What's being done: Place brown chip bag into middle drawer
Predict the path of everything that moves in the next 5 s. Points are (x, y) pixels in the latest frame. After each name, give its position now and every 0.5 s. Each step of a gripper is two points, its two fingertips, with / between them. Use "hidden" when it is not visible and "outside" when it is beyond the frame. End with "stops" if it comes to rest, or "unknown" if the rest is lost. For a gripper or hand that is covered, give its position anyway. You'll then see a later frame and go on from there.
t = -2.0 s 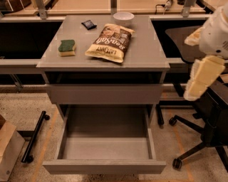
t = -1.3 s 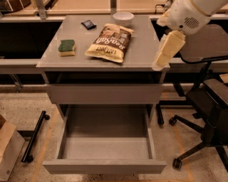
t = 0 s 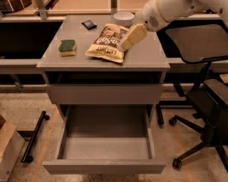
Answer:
brown chip bag: (110, 43) (110, 43) (110, 43) (110, 43) (110, 43) (110, 42) (109, 42) (110, 39) (110, 37) (115, 38) (121, 44)
robot gripper: (120, 50)/(118, 45) (112, 45)/(111, 41) (105, 46)/(104, 42) (100, 50)/(100, 46) (98, 53)/(98, 48) (96, 53)/(97, 49) (95, 52)/(95, 49) (98, 46)/(99, 43) (101, 40)/(102, 38) (106, 40)/(106, 38) (111, 44)/(111, 42)

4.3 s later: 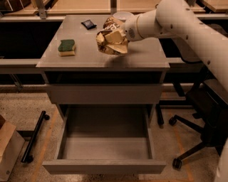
brown chip bag: (114, 37) (119, 42) (119, 57) (117, 76) (116, 84) (115, 91) (117, 105) (119, 114) (121, 125) (120, 137) (118, 146)
robot gripper: (104, 38)/(105, 36) (109, 43)/(109, 40) (110, 57)/(109, 54) (108, 76)/(107, 72) (106, 84)/(106, 81) (106, 90)/(106, 87) (109, 105)/(109, 102) (112, 115)/(112, 112) (114, 121)/(114, 119) (115, 133)/(115, 130) (114, 142)/(114, 140)

